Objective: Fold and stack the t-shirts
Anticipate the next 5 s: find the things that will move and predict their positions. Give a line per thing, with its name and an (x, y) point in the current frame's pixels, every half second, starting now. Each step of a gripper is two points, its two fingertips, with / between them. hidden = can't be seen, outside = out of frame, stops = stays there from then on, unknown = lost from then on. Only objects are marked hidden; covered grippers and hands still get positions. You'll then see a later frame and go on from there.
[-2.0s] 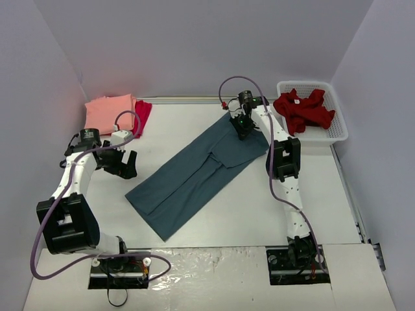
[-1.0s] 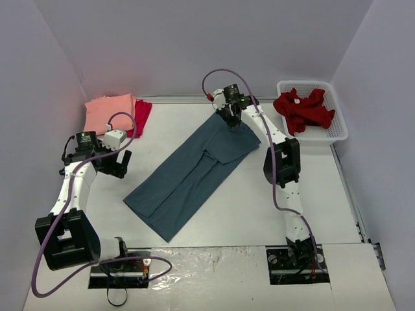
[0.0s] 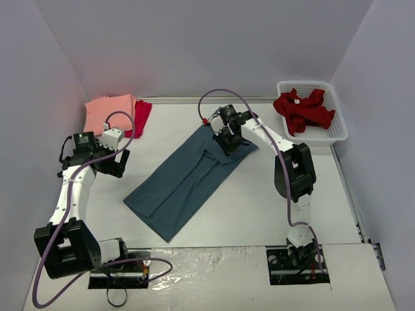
blue-grey t-shirt: (190, 175) (191, 173) (198, 164) (202, 160) (203, 159) (203, 159) (203, 159) (203, 159) (201, 159) (198, 157) (197, 157)
robot's left gripper: (102, 162)/(124, 169) (100, 161)/(122, 169) (101, 162)/(123, 170) (104, 164)/(126, 172) (106, 165)/(127, 172) (107, 165)/(128, 173) (106, 166)/(127, 173) (106, 166)/(127, 174) (105, 168)/(126, 176) stops
robot's right gripper: (226, 156)/(227, 155) (226, 163)/(227, 162) (229, 149)/(230, 148) (241, 137)/(242, 137) (244, 133)/(244, 132) (242, 124)/(243, 123) (243, 129)/(244, 128) (241, 132)/(242, 131) (235, 129)/(236, 128) (226, 127)/(227, 126) (226, 124)/(227, 123)

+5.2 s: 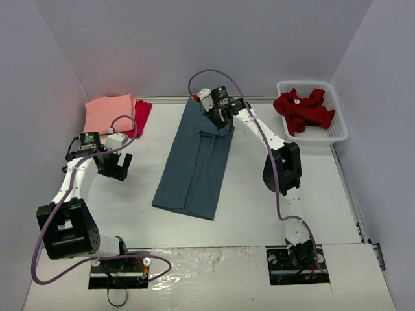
blue-grey t-shirt: (197, 157) (197, 157) (197, 157) (202, 156) (207, 156) (210, 155) (213, 153) stops
robot's left gripper: (105, 169)/(126, 176) (105, 167)/(126, 174) (104, 165)/(125, 172) (104, 165)/(125, 172) (105, 164)/(126, 172) (106, 164)/(127, 172) (106, 165)/(127, 173) (108, 162)/(128, 170) (104, 149)/(128, 161) (119, 165)/(139, 177) (118, 164)/(139, 169)
robot's right gripper: (217, 126)/(218, 125) (215, 184)/(216, 183) (216, 188)/(216, 187) (220, 193)/(220, 191) (233, 188)/(233, 187) (241, 181)/(241, 180) (241, 176)/(242, 175) (245, 172)/(246, 171) (262, 170)/(267, 166) (261, 174)/(280, 160) (265, 162)/(288, 154)

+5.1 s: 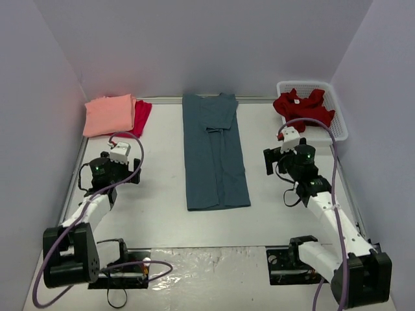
robot's left gripper: (118, 164)/(140, 169) (119, 156)/(140, 159) (120, 158)/(142, 160) (119, 157)/(140, 158) stops
robot's right gripper: (267, 160)/(290, 152) (264, 154)/(287, 149) (267, 158)/(290, 155) (269, 164)/(292, 163) (271, 159)/(294, 159) (273, 155)/(296, 156) stops

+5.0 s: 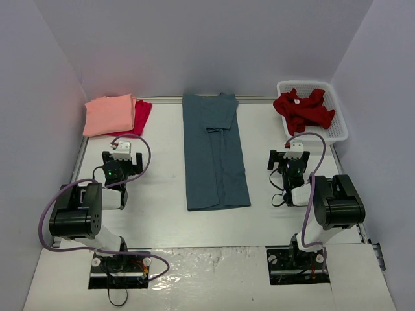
robot's left gripper: (117, 157)/(139, 158) (116, 157)/(138, 158) (115, 152)/(137, 152) (113, 145)/(137, 138) (121, 148)/(146, 142) (126, 161)/(150, 154) (131, 162)/(152, 155) (142, 169)/(161, 163) (159, 186)/(176, 182) (171, 206)/(188, 202) (182, 203)/(197, 200)
robot's right gripper: (274, 155)/(296, 156) (275, 150)/(298, 152) (273, 135)/(296, 136) (251, 136)/(271, 136) (246, 139)/(265, 141) (243, 148)/(261, 151) (240, 159)/(254, 164) (245, 162)/(261, 168) (248, 176)/(266, 183) (248, 181)/(266, 189) (246, 183)/(263, 190)

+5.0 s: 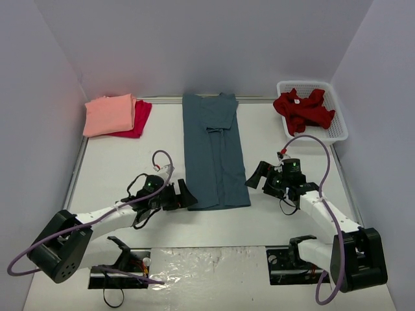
robot's left gripper: (182, 203)/(197, 201) (183, 209)/(196, 207) (188, 207)/(198, 206) (190, 208)/(195, 208) (191, 208)/(197, 207) (190, 208)/(198, 207) (190, 209)/(195, 208) (191, 208)/(197, 207) (190, 209)/(195, 208) stops
robot's right gripper: (246, 183)/(263, 190) (244, 185)/(262, 193) (244, 186)/(262, 194) (244, 187)/(262, 194) (243, 187)/(262, 195) (242, 188)/(261, 195) (242, 188)/(260, 195) (241, 189)/(260, 195) (241, 190)/(258, 196) (240, 192)/(256, 198) (241, 196)/(252, 199)

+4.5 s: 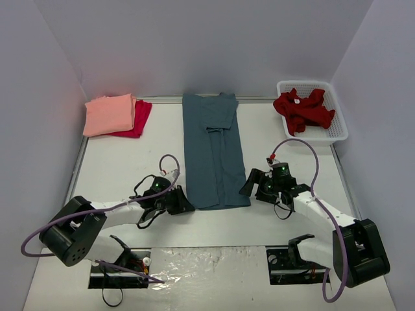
blue-grey t-shirt: (214, 153) (214, 153) (214, 153) (214, 153) (214, 153) (213, 154) (211, 157) (210, 160) (209, 160) (209, 158) (209, 155)
robot's left gripper: (193, 209)/(194, 209) (193, 209)/(194, 209) (192, 209)/(193, 209) (191, 209)/(192, 209) (191, 209)/(192, 209) (185, 211)/(186, 210) (185, 214)/(186, 214) (180, 219)/(182, 219) (177, 219)/(178, 219) (178, 211)/(179, 211) (178, 203)/(179, 203)
robot's right gripper: (240, 192)/(256, 197) (241, 195)/(252, 199) (242, 198)/(249, 201) (243, 201)/(249, 203) (246, 205)/(247, 205) (245, 206)/(247, 207) (242, 210)/(243, 210) (239, 214)/(240, 215) (238, 211)/(240, 211) (239, 203)/(240, 204) (239, 194)/(241, 195)

